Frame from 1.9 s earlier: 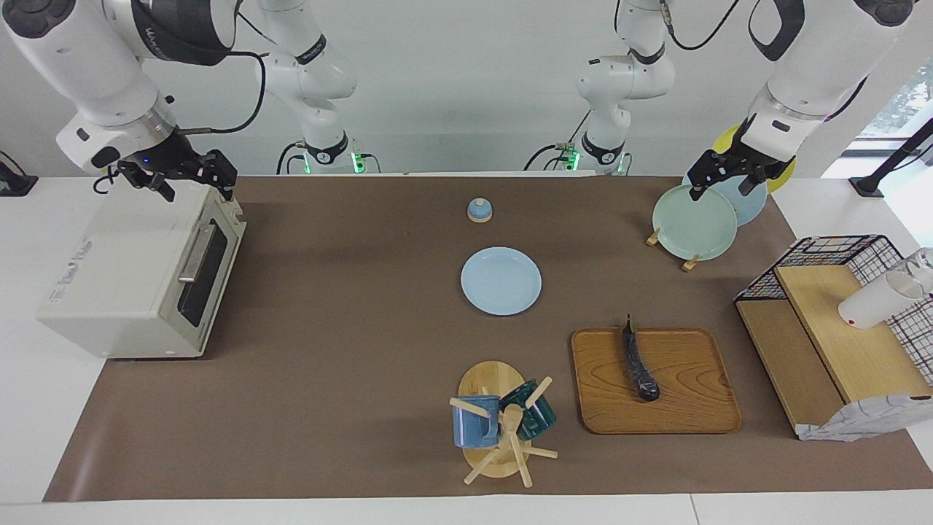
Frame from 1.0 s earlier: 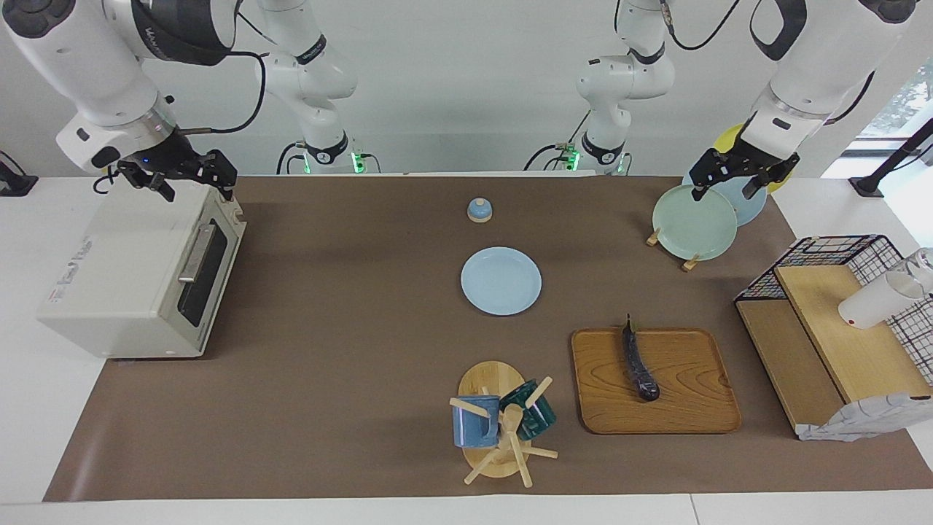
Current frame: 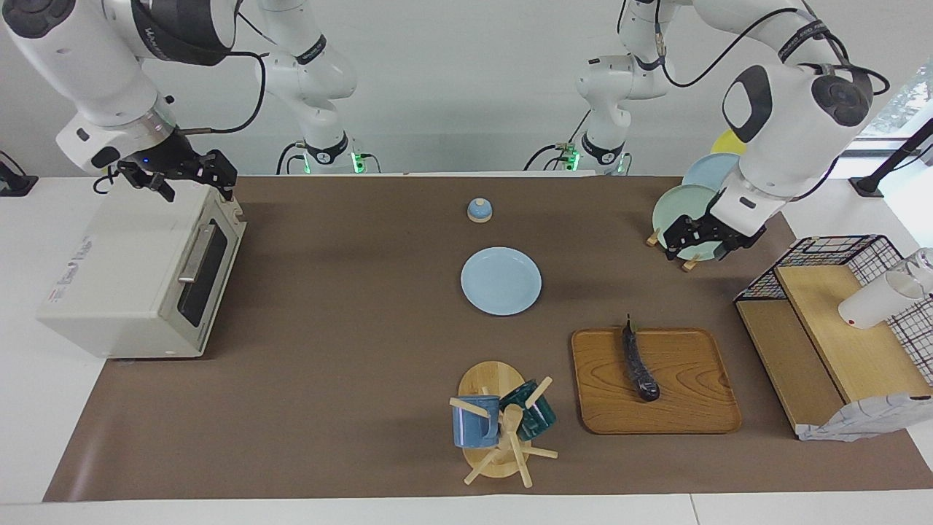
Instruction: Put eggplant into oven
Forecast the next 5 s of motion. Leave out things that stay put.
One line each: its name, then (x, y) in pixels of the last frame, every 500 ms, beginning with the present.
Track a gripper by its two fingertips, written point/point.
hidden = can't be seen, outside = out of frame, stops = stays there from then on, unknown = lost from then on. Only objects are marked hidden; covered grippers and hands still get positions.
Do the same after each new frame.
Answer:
dark purple eggplant: (640, 366) (640, 366) (640, 366) (640, 366) (640, 366) (640, 367) (622, 350) (586, 316) (551, 282) (511, 277) (500, 274)
robot's left gripper: (671, 258)/(715, 258) (656, 290)/(698, 290) (643, 311)/(685, 312) (621, 334)/(662, 336) (616, 346)/(653, 347) (616, 347)/(648, 348) (626, 349)/(636, 350) (621, 315)/(631, 315) (537, 262)/(547, 262) (497, 261)/(506, 262) (487, 260)/(496, 260)
robot's right gripper: (173, 197)/(226, 196) (173, 197)/(226, 196) (173, 197)/(226, 196) (173, 197)/(226, 196) (173, 197)/(226, 196) (173, 197)/(227, 197) (197, 215)/(217, 215) (222, 231)/(222, 231) (213, 239)/(214, 239) stops

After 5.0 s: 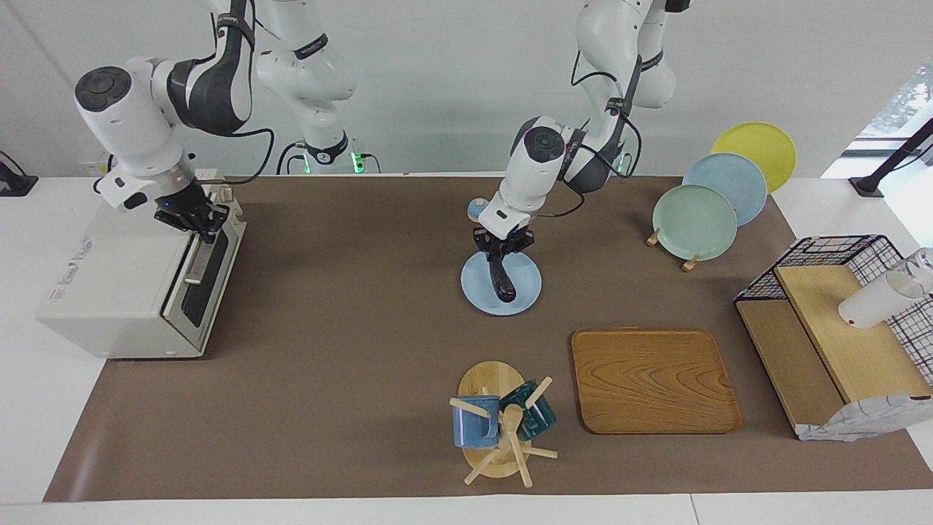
dark purple eggplant: (500, 274) (497, 280) (499, 280) (499, 280) (499, 280) (499, 280) (499, 280) (485, 279) (405, 272) (315, 266) (225, 268)
light blue plate: (501, 280) (501, 280) (501, 280) (501, 280) (501, 280) (501, 280) (501, 280) (488, 279) (411, 271) (322, 263) (235, 264)
oven door with glass window: (211, 273) (234, 281) (252, 296) stops
robot's left gripper: (487, 260)/(496, 260) (482, 260)/(508, 261) (532, 266)/(571, 266) (600, 269)/(640, 271) (638, 230)/(683, 233) (652, 191)/(699, 193) stops
robot's right gripper: (209, 239)/(210, 239) (273, 264)/(273, 264) (291, 292)/(291, 292) (345, 284)/(357, 283) (499, 250)/(511, 250) (534, 273)/(547, 271) (529, 275)/(544, 272) (526, 273)/(535, 271) (495, 262)/(496, 262) (367, 258)/(368, 259) (264, 258)/(265, 258)

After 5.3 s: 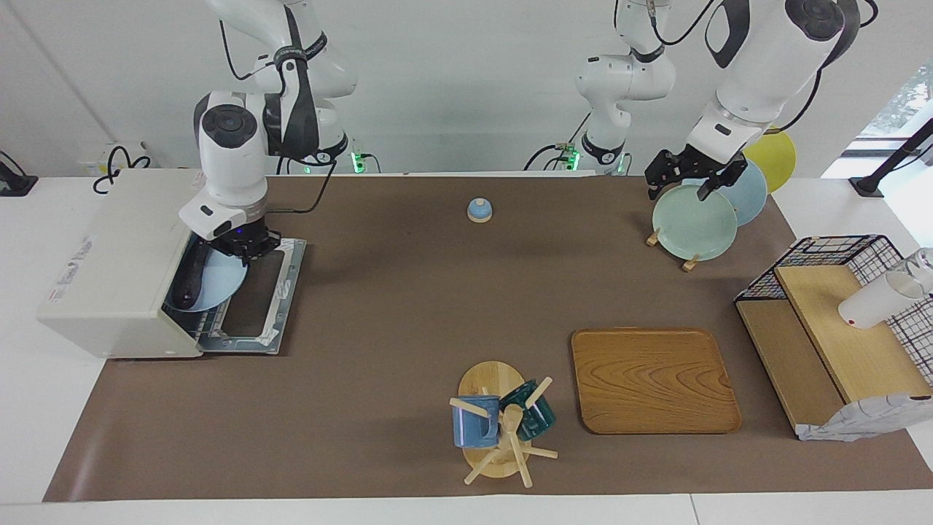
light blue plate: (201, 273) (193, 278) (202, 277) (206, 277) (206, 277) (205, 277) (193, 274) (178, 273) stops
oven door with glass window: (254, 295) (254, 295) (254, 295) (254, 295) (254, 295) (253, 294) (242, 285) (223, 275) (208, 271) stops
robot's right gripper: (246, 264)/(248, 264) (236, 274)/(237, 274) (236, 269)/(249, 269) (298, 278)/(298, 278) (325, 299)/(325, 299) (296, 302)/(296, 302) (286, 289)/(286, 289) (201, 256)/(202, 256) (212, 228)/(212, 228) (223, 202)/(252, 197) (206, 203)/(260, 198)

